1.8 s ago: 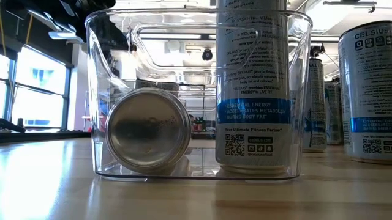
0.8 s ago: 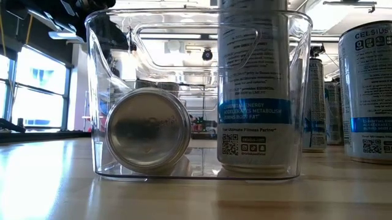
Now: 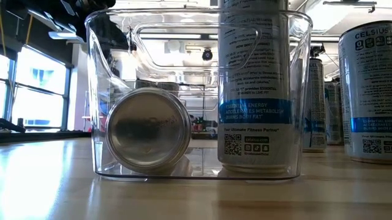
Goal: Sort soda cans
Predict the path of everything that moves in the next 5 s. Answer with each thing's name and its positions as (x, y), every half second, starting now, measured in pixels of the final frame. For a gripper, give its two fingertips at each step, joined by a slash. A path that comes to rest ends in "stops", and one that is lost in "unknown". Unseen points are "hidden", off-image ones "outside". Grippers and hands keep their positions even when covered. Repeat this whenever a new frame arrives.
clear plastic bin: (198, 95) (198, 95) (198, 95) (198, 95) (198, 95) (198, 95) (195, 95) (176, 96) (148, 99) (138, 100) (138, 100)
white and blue Celsius can: (254, 78) (226, 61) (221, 94) (223, 97) (225, 98) (225, 98) (224, 99) (221, 99) (214, 99) (211, 99) (210, 99)
white and blue Celsius can: (148, 130) (148, 130) (148, 130) (149, 130) (149, 130) (149, 130) (147, 130) (140, 130) (129, 129) (122, 128) (119, 128)
robot's left gripper: (137, 46)/(137, 46) (137, 46)/(137, 46) (137, 46)/(137, 46) (137, 46)/(137, 46) (137, 46)/(137, 46) (138, 48)/(138, 48) (140, 58)/(140, 58) (141, 66)/(141, 66) stops
robot's right gripper: outside/(226, 27) (221, 9)/(218, 22) (210, 56)/(211, 62) (212, 48)/(214, 56) outside (189, 28)/(163, 38) (200, 105)/(160, 93) (192, 136)/(153, 120) (183, 135)/(154, 122) (174, 128)/(149, 114) (178, 136)/(148, 121)

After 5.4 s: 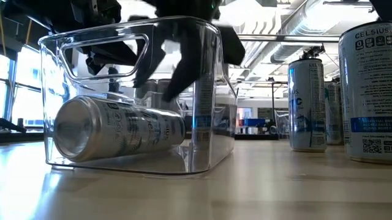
clear plastic bin: (137, 100) (135, 100) (133, 101) (130, 102) stops
white and blue Celsius can: (118, 128) (118, 129) (118, 129) (117, 129) (123, 95) (158, 33) (189, 2) (196, 5) (196, 9) (194, 10) (194, 12)
robot's left gripper: (140, 63)/(140, 63) (140, 63)/(140, 63) (140, 62)/(140, 62) (141, 62)/(141, 62) (141, 62)/(141, 61) (137, 33)/(137, 33) outside outside outside outside/(175, 4) (169, 4)/(174, 6)
robot's right gripper: (165, 101)/(138, 87) (154, 118)/(123, 103) (166, 144)/(137, 132) (160, 139)/(140, 130) (157, 95)/(140, 89) (180, 39)/(167, 32) outside (211, 3)/outside (207, 10)/outside stops

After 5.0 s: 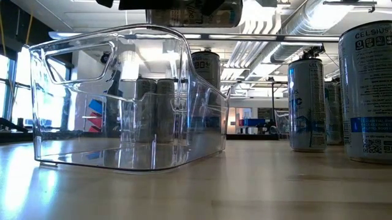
white and blue Celsius can: (194, 12) (191, 16) (187, 22) (181, 25) (162, 23) hidden hidden hidden hidden hidden hidden
robot's left gripper: (169, 4)/(174, 6) (162, 4)/(168, 9) (162, 5)/(166, 10) (159, 8)/(164, 14) (140, 9)/(147, 16) outside outside outside outside outside outside
robot's right gripper: (205, 12)/(201, 1) (204, 13)/(199, 2) (201, 22)/(196, 17) (196, 19)/(192, 16) outside outside outside outside outside outside outside

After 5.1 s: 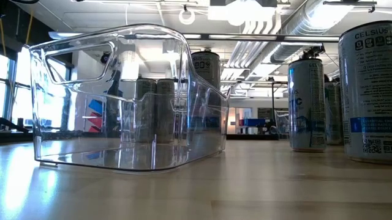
white and blue Celsius can: hidden hidden (158, 38) (162, 67) (168, 95) (170, 95) (170, 97) (169, 99) stops
robot's left gripper: outside (112, 2)/outside (106, 21)/(101, 11) (106, 21)/(101, 11) (106, 22)/(101, 11) (106, 22)/(101, 11) (106, 22)/(101, 11) (106, 24)/(101, 13) stops
robot's right gripper: outside outside (154, 16)/(164, 27) (162, 37)/(171, 47) (162, 67)/(171, 74) (165, 67)/(175, 77) (167, 68)/(177, 79) (165, 69)/(178, 80) (177, 42)/(188, 53) (253, 21)/(263, 23) (300, 32)/(317, 39)

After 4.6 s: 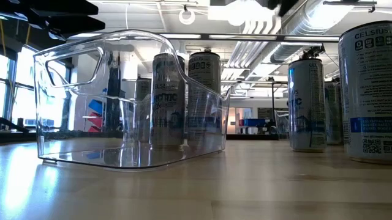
white and blue Celsius can: (307, 105) (307, 105) (307, 105) (301, 97) (294, 90) (278, 71) (225, 6) (192, 37) (159, 67) (142, 88) (145, 94)
robot's right gripper: (266, 13)/(277, 18) (302, 41)/(319, 49) (292, 59)/(307, 66) (292, 72)/(307, 75) (294, 77)/(306, 79) (271, 37)/(282, 46) outside outside (149, 22)/(159, 37) (136, 50)/(149, 58) (140, 48)/(156, 54)

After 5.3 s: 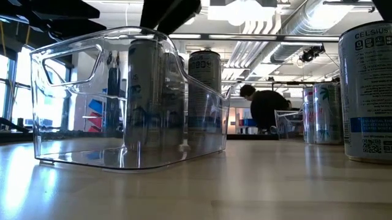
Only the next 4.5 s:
white and blue Celsius can: (371, 92) (371, 92) (371, 92) (371, 92) (371, 92) (342, 80) (270, 51) (198, 21) (187, 51) (190, 83)
robot's right gripper: (143, 33)/(158, 41) outside outside/(324, 3) (344, 19)/(348, 44) (350, 28)/(351, 52) (365, 48)/(356, 68) outside/(317, 10) outside (179, 11)/(187, 27) (183, 57)/(186, 64)

